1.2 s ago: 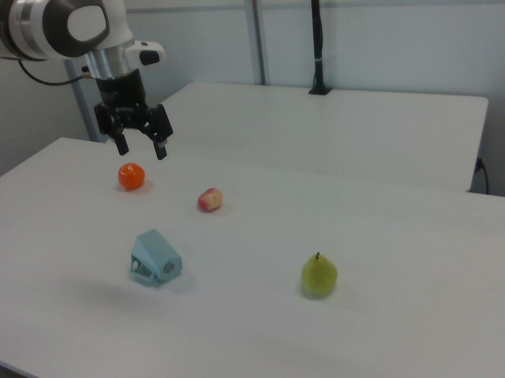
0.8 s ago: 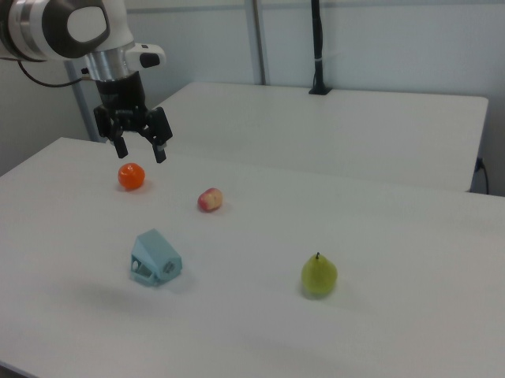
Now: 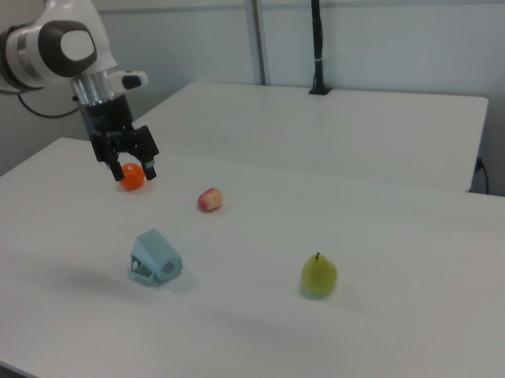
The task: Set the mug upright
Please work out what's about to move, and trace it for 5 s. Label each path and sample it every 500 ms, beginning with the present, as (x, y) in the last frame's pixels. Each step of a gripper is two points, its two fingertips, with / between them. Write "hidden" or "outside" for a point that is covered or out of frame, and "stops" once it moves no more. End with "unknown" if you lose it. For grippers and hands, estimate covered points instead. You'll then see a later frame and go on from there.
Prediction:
light blue mug: (155, 258) (155, 258) (155, 258) (155, 257) (152, 254) (150, 247) (148, 235) (152, 229) (157, 224) (159, 220) (159, 220)
black robot gripper: (119, 179)/(151, 178) (129, 199)/(154, 197) (139, 219)/(156, 216) (147, 234)/(159, 232) (151, 240)/(161, 242) (154, 239)/(163, 242) (157, 230)/(165, 233) (159, 224)/(171, 225) (160, 217)/(177, 218) (155, 204)/(180, 204) (142, 186)/(178, 187)

